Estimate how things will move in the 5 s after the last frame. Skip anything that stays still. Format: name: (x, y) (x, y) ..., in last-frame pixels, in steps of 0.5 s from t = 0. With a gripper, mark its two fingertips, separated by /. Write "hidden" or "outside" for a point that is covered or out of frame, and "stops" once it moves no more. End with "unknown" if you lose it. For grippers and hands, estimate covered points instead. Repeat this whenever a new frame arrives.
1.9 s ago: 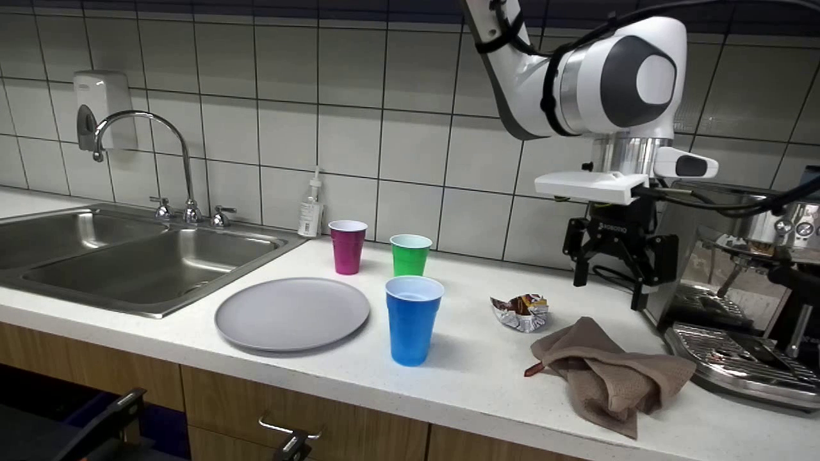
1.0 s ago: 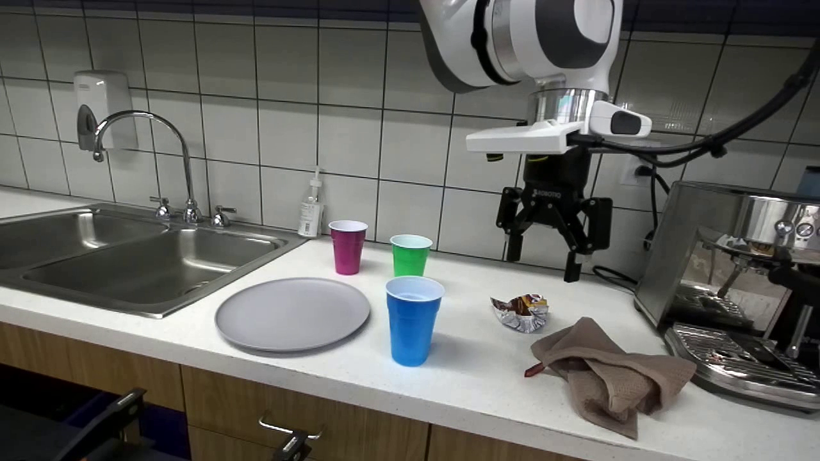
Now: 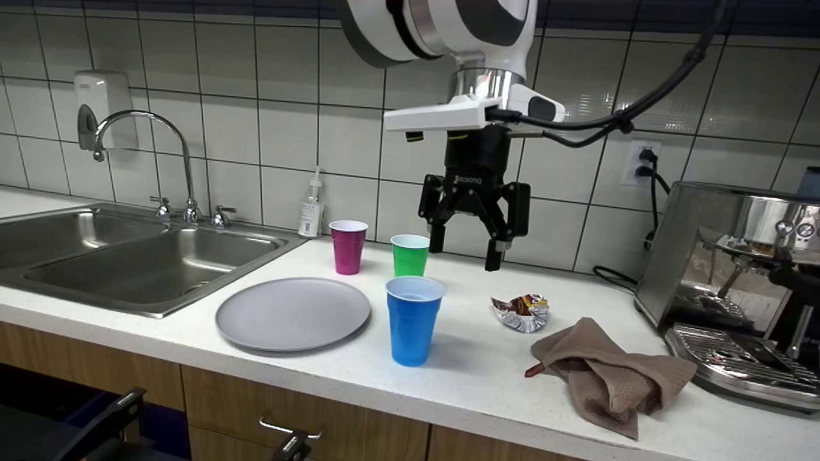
blue plastic cup: (414, 320) (414, 320) (414, 320) (414, 320) (414, 320) (414, 320) (419, 320) (416, 312) (407, 298) (370, 288) (327, 280)
gripper: (492, 271)/(437, 255) (471, 280)/(417, 264) (467, 297)/(415, 278) (464, 310)/(412, 292) (464, 315)/(414, 298) (459, 325)/(423, 312) (448, 322)/(440, 319) (447, 315)/(444, 315) (434, 292)/(432, 292) (401, 274)/(399, 274) (354, 272)/(351, 271)

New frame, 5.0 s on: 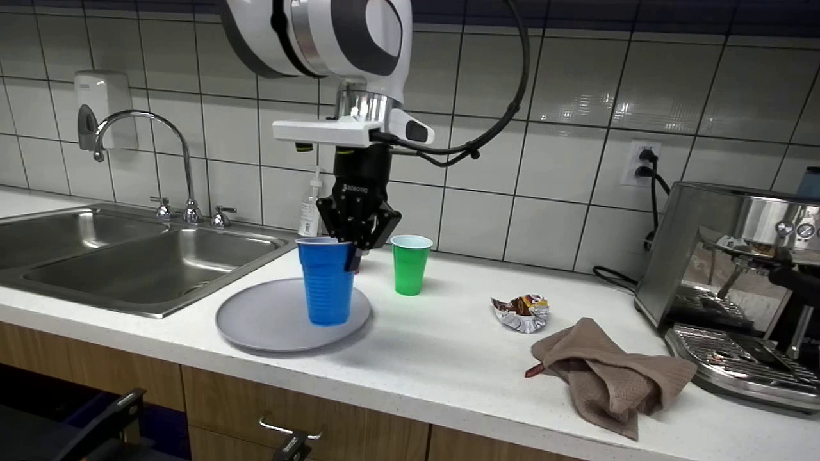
blue plastic cup: (327, 280) (299, 283) (279, 288) (283, 294) (287, 300) stops
gripper: (354, 272)/(351, 271) (318, 270)/(315, 269) (303, 281)/(300, 281) (307, 295)/(304, 294) (312, 296)/(309, 295) (316, 295)/(309, 293) (329, 297)/(296, 287) (337, 286)/(292, 274) (335, 273)/(289, 261) (350, 253)/(301, 240) (380, 234)/(330, 222)

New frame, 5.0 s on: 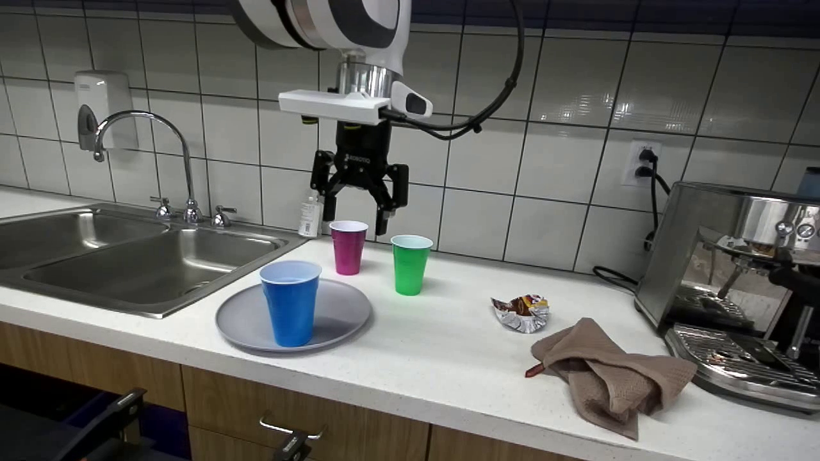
gripper: (380, 234)/(330, 222) (407, 218)/(360, 208) (432, 222)/(387, 215) (450, 230)/(409, 225) (456, 238)/(416, 235) (459, 242)/(420, 239) (455, 246)/(416, 243) (454, 249)/(416, 246) (454, 252)/(415, 249) (449, 255)/(417, 252) (436, 256)/(427, 255)

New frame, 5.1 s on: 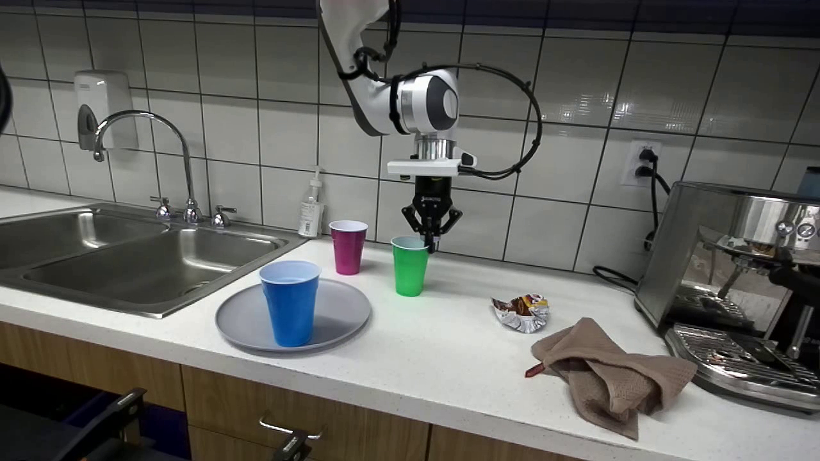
green plastic cup: (410, 265) (410, 265) (417, 260) (424, 254) (413, 248) (391, 246) (362, 247) (341, 250) (329, 257) (326, 265) (327, 272)
gripper: (432, 254)/(429, 254) (430, 251)/(428, 250) (436, 250)/(434, 250) (441, 237)/(438, 236) (432, 227)/(429, 226) (411, 225)/(408, 224) (381, 225)/(379, 224) (360, 229)/(357, 228) (350, 235)/(347, 234) (346, 246)/(344, 245) (347, 253)/(344, 252)

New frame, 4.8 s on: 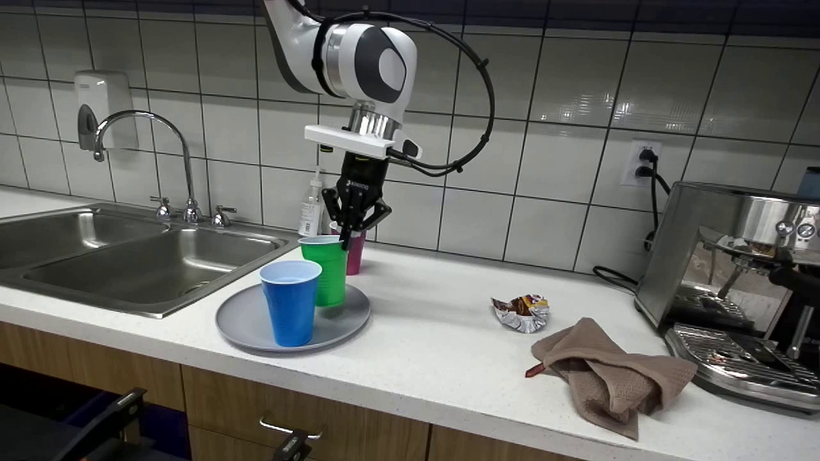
gripper: (346, 251)/(344, 250) (349, 255)/(346, 254) (351, 258)/(349, 257) (354, 263)/(347, 260) (368, 263)/(338, 251) (377, 249)/(337, 234) (377, 247)/(337, 232) (377, 247)/(337, 233) (371, 245)/(331, 232) (367, 239)/(326, 229) (364, 232)/(323, 225)

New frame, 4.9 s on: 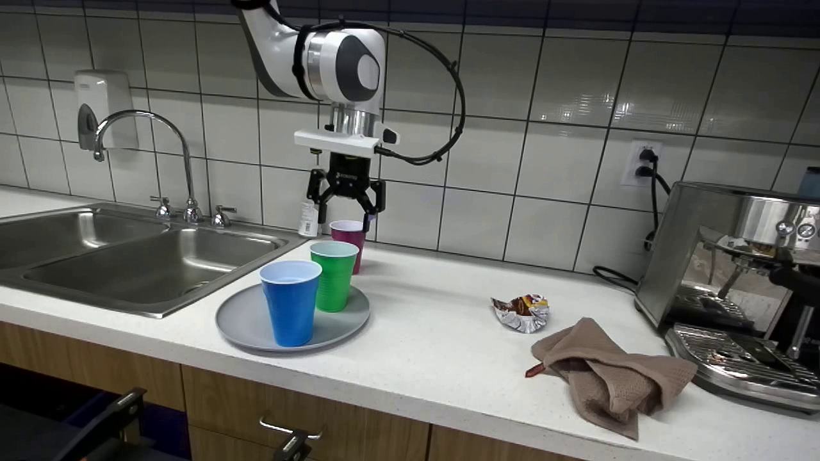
magenta plastic cup: (347, 246) (347, 246) (347, 246) (347, 246) (347, 246) (347, 246) (348, 245) (350, 245) (347, 245) (335, 240) (323, 235)
gripper: (364, 232)/(323, 225) (359, 232)/(319, 227) (354, 231)/(315, 227) (352, 228)/(314, 226) (349, 227)/(312, 225) (350, 231)/(314, 229) (344, 237)/(324, 236) (336, 235)/(335, 235) (335, 234)/(333, 234) (323, 228)/(322, 228) (310, 222)/(308, 222)

